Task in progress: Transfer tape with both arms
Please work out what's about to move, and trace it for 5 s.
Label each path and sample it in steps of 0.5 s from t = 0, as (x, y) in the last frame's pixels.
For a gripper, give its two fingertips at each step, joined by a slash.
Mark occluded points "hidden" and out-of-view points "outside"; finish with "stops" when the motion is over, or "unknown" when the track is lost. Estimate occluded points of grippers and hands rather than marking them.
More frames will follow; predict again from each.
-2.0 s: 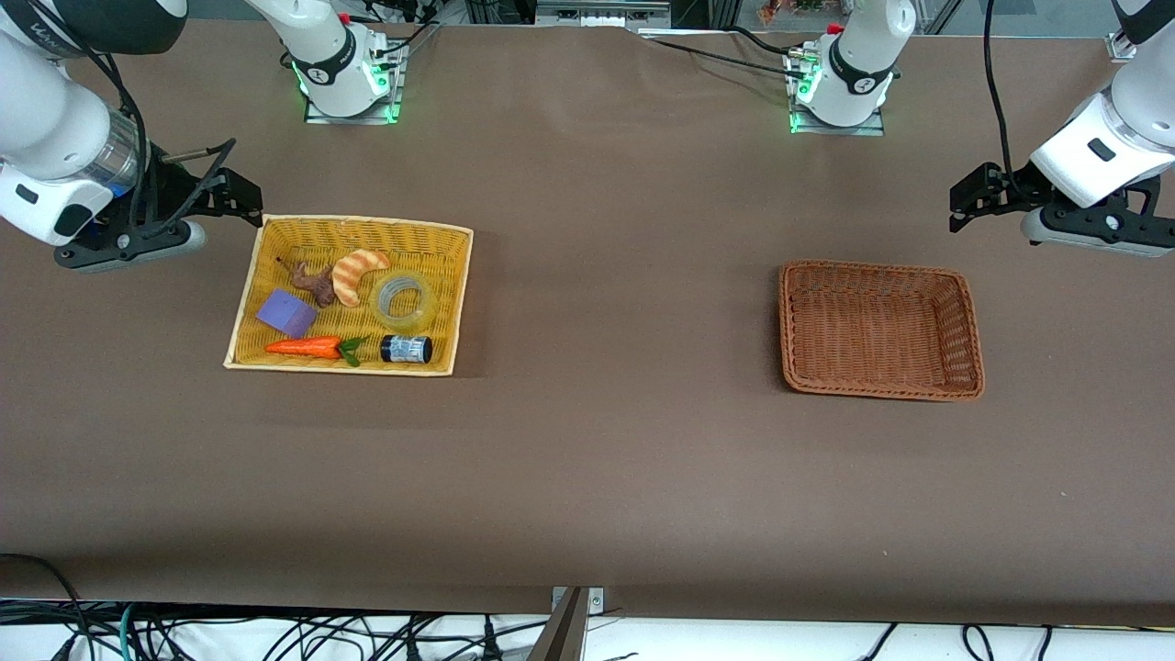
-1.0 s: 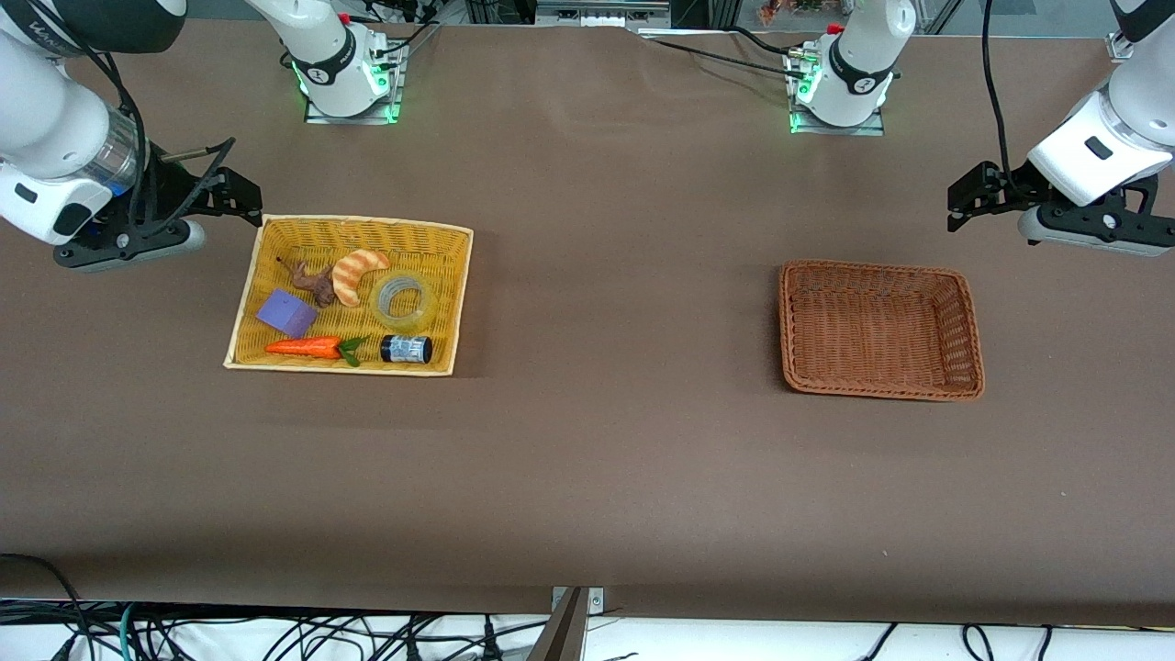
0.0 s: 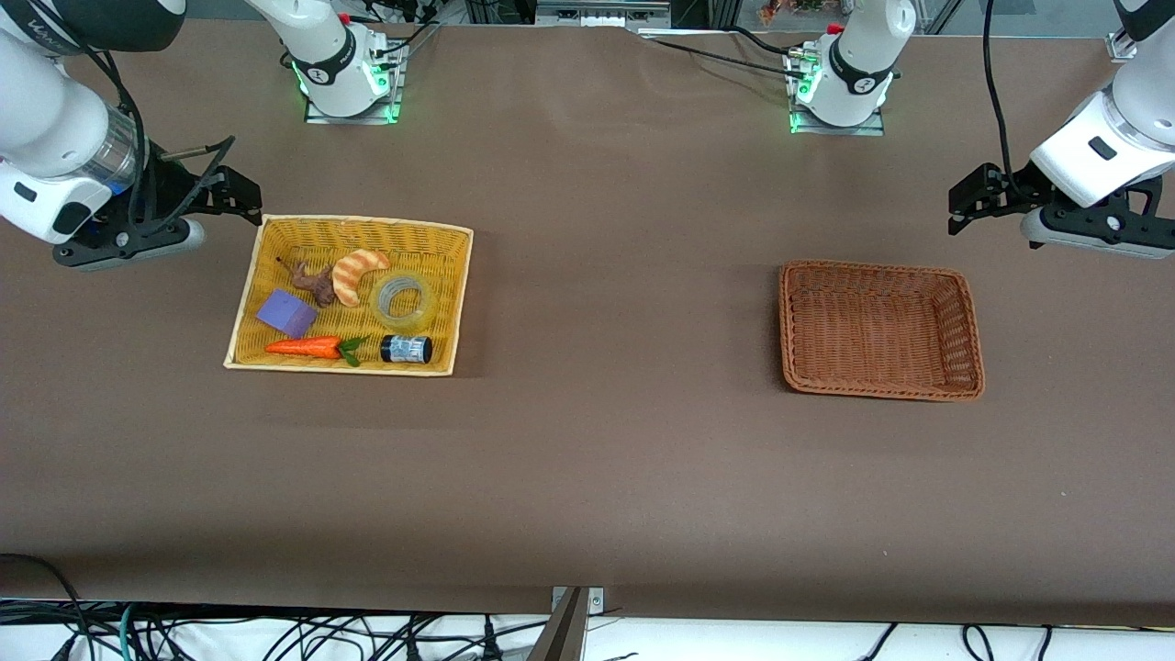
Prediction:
yellowish tape roll: (402, 301) (402, 301) (402, 301) (402, 301) (402, 301) (405, 298) (480, 285) (560, 272) (640, 258) (651, 262) (656, 268)
robot's right gripper: (187, 235)/(256, 220) (189, 231)/(257, 215) (252, 265)/(312, 249) (338, 299)/(388, 286) (363, 309)/(407, 298) (381, 306)/(392, 303) (374, 299)/(386, 296) (468, 266)/(480, 264) (605, 254)/(616, 254) (629, 258)/(639, 259) (605, 271)/(646, 276)

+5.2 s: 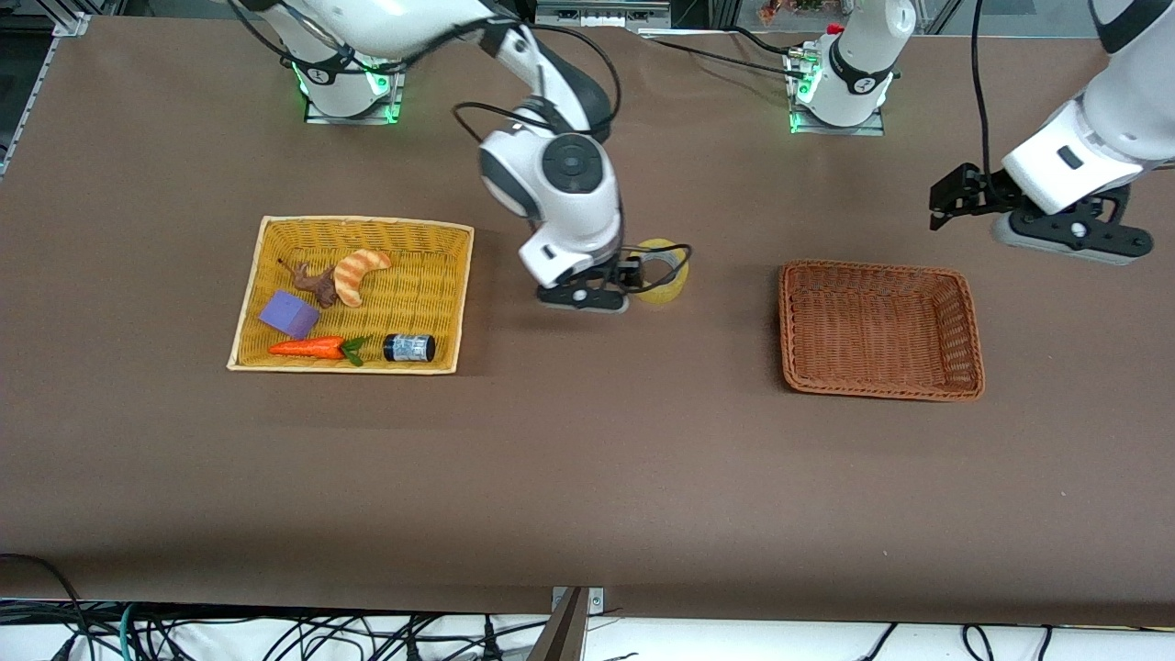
yellowish tape roll: (657, 270) (657, 270) (657, 271) (665, 275) (719, 286) (774, 297) (823, 308) (840, 318) (858, 328) stops
robot's left gripper: (935, 222)/(1006, 237) (801, 232)/(859, 253) (696, 254)/(743, 272) (657, 263)/(698, 280) (674, 281)/(688, 287) (727, 292)/(739, 296) (869, 324)/(881, 330) (889, 335)/(900, 342) (876, 338)/(887, 346) (874, 329)/(917, 359) (931, 309)/(996, 340)
robot's right gripper: (573, 282)/(624, 287) (395, 279)/(455, 273) (245, 251)/(309, 235) (233, 245)/(297, 228) (229, 243)/(293, 225) (208, 241)/(272, 223) stops

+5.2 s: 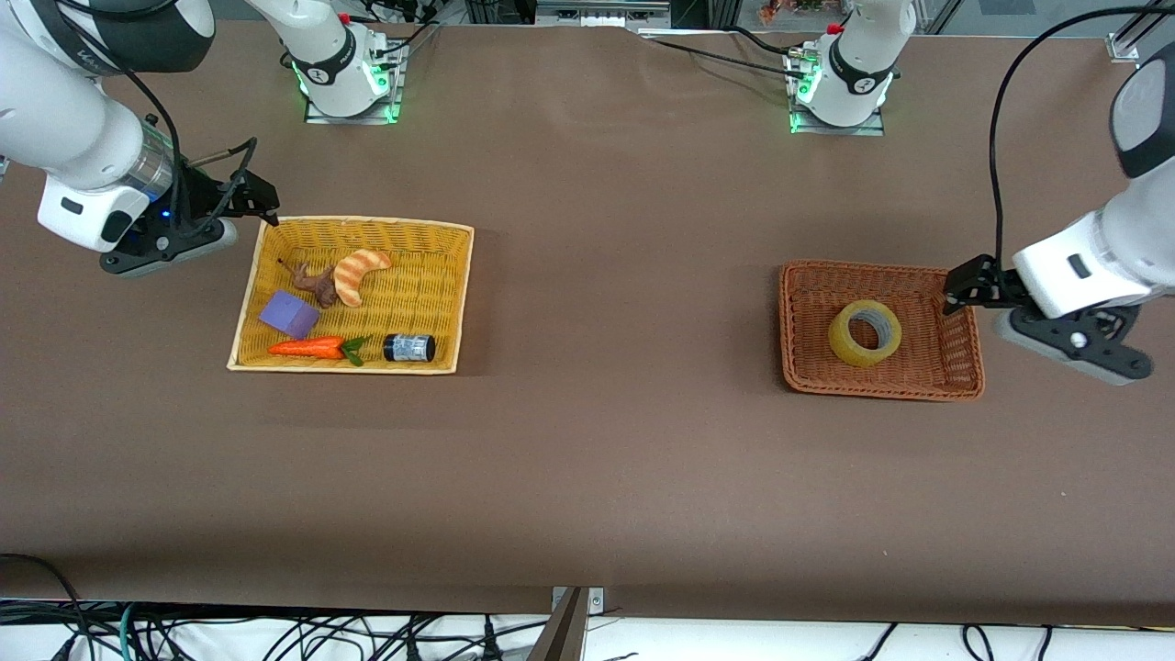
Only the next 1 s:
robot's left gripper: (949, 306)/(1020, 335) (980, 252)/(1057, 258) (976, 241)/(1052, 247)

